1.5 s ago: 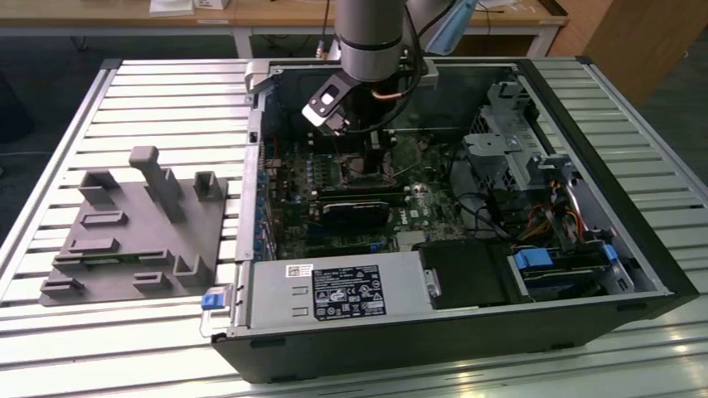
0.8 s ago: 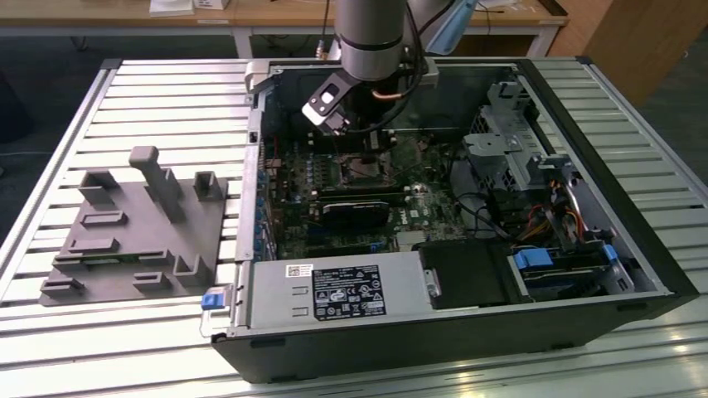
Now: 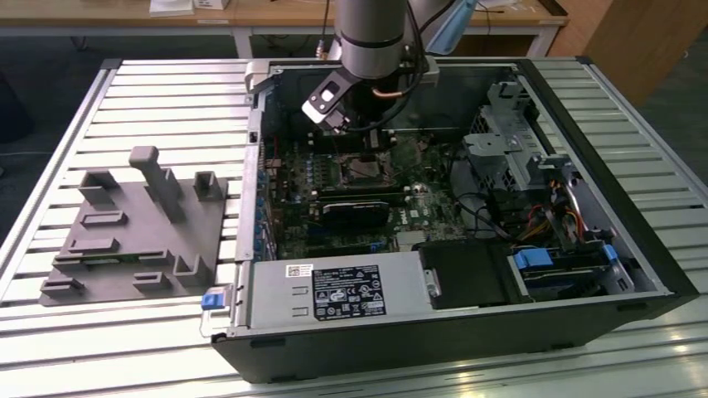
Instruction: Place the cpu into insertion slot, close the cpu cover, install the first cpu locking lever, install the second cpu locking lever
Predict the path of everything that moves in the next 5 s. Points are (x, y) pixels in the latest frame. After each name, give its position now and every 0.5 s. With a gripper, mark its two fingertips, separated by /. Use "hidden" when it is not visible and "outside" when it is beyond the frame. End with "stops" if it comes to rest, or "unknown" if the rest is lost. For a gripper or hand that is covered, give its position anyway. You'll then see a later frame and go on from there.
gripper: (367, 166)/(367, 166) (367, 166)/(367, 165) (367, 165)/(367, 165) (367, 163)/(367, 163) (367, 160)/(367, 160) (367, 156)/(367, 156) (368, 149)/(368, 149) (368, 147)/(368, 146) (368, 149)/(368, 149) (375, 149)/(375, 149) (382, 149)/(382, 149)

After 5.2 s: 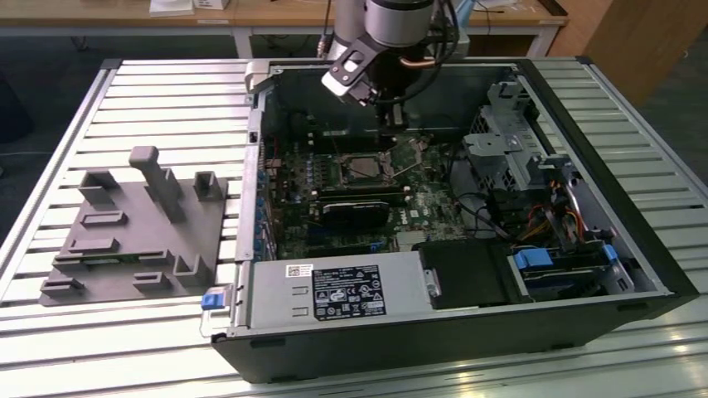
gripper: (384, 149)/(384, 149) (393, 149)/(393, 149) (400, 149)/(400, 149) (407, 149)/(407, 149) (412, 150)/(412, 149) (415, 150)/(415, 150) (418, 151)/(418, 151) (421, 151)/(421, 151) (424, 151)/(424, 151) stops

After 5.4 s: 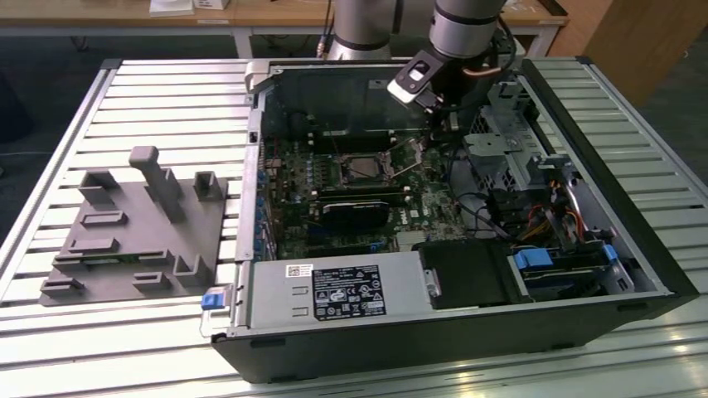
metal CPU socket cover: (403, 158) (403, 158) (403, 157) (401, 157) (400, 155) (398, 154) (395, 154) (392, 153) (389, 152) stops
gripper: (429, 152)/(429, 152) (429, 154)/(428, 154) (426, 155)/(426, 154) (422, 155)/(422, 155) (418, 154)/(418, 154) (415, 153)/(415, 153) (410, 154)/(409, 154) (406, 154)/(406, 154) (403, 154)/(403, 154) (400, 154)/(399, 154) (396, 155)/(396, 154)

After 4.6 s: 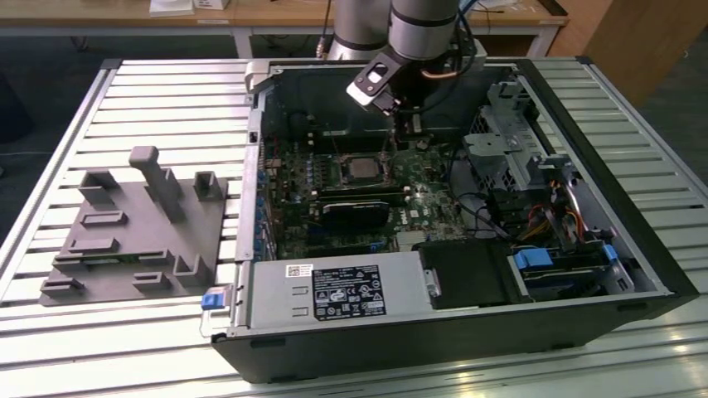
metal CPU socket cover: (386, 151) (385, 151) (376, 157) (364, 168) stops
gripper: (399, 155)/(399, 154) (396, 155)/(396, 155) (393, 155)/(392, 155) (388, 156)/(388, 155) (383, 158)/(383, 158) (378, 158)/(378, 158) (376, 159)/(376, 158) (373, 159)/(373, 158) stops

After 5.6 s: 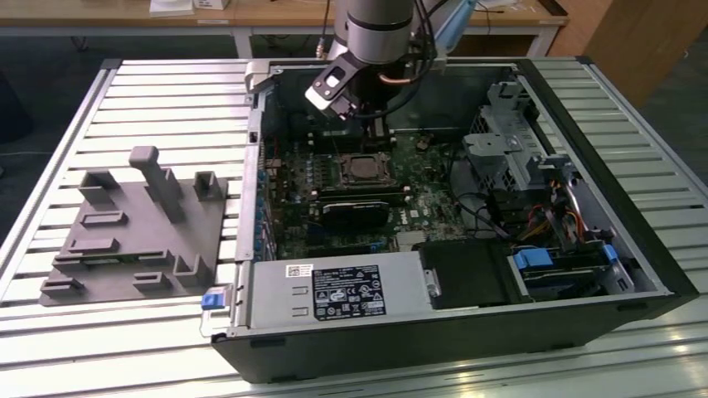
gripper: (369, 158)/(369, 158) (369, 155)/(369, 155) (369, 153)/(369, 152) (370, 149)/(370, 148) stops

